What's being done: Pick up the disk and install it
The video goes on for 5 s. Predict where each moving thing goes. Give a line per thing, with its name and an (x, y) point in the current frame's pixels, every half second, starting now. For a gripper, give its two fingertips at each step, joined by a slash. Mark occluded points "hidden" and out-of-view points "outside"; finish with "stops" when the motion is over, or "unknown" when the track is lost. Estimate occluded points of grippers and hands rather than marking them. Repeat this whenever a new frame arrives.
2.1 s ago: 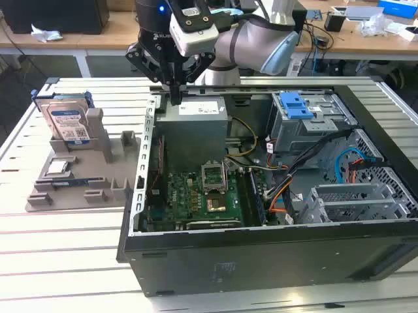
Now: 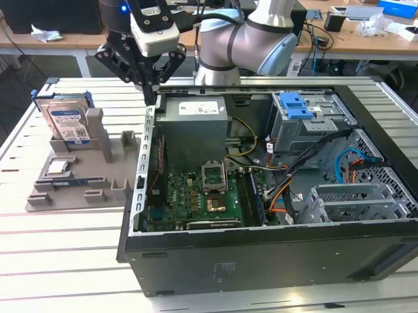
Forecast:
black two-finger gripper: (148, 105)/(153, 104) (141, 105)/(146, 105) (135, 105)/(139, 105) (128, 106)/(132, 105) (121, 106)/(126, 105) (114, 106)/(119, 105) (107, 106)/(112, 105) (101, 106)/(106, 105) (95, 106)/(100, 106) (89, 106)/(93, 106) (82, 106)/(87, 106)

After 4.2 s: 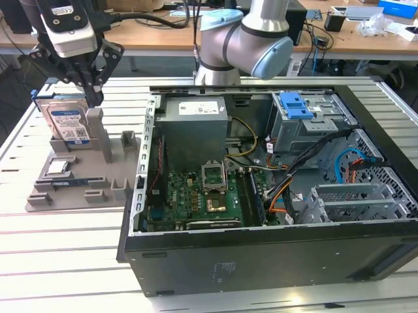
black two-finger gripper: (93, 106)/(97, 106) (86, 106)/(91, 106) (80, 106)/(84, 106) (73, 106)/(78, 106) (66, 106)/(71, 105) (59, 104)/(64, 103) (52, 103)/(56, 102) (45, 101)/(49, 100) (37, 100)/(42, 98) (34, 98)/(38, 97) (30, 96)/(35, 95)

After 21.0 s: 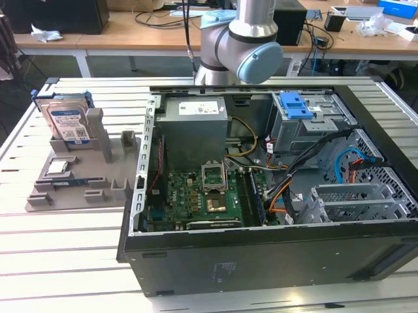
black two-finger gripper: (20, 93)/(25, 86) (18, 95)/(27, 84) (17, 96)/(27, 83) (16, 98)/(29, 82) (14, 98)/(31, 81) (14, 98)/(31, 81) (14, 98)/(31, 81) (17, 97)/(34, 80) (22, 95)/(37, 80) (26, 92)/(40, 79) (30, 90)/(43, 78)

